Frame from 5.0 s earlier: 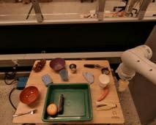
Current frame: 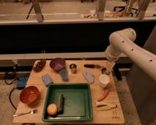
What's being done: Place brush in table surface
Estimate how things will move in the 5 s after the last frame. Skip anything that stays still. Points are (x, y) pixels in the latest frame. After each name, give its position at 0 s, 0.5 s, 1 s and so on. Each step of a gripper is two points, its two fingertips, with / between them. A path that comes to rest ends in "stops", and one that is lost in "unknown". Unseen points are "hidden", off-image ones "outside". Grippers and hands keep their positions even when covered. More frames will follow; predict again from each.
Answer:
robot's right gripper: (108, 72)/(104, 56) (105, 71)/(101, 56) (103, 70)/(99, 56) (100, 70)/(96, 56) (97, 71)/(93, 57) (94, 71)/(90, 58) (93, 71)/(88, 58) (93, 73)/(89, 60) (93, 74)/(89, 61) (94, 75)/(89, 63) (94, 76)/(89, 64)

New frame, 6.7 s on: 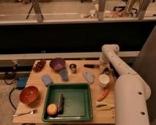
robot's right gripper: (100, 73)/(99, 62) (99, 74)/(99, 63) (100, 70)/(100, 66) (99, 69)/(99, 68) (99, 69)/(99, 68) (100, 67)/(100, 66) (99, 67)/(99, 66) (99, 67)/(99, 66) stops

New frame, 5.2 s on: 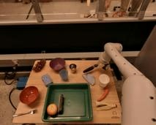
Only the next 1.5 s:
black-handled brush: (96, 67) (95, 67) (94, 66) (94, 65)

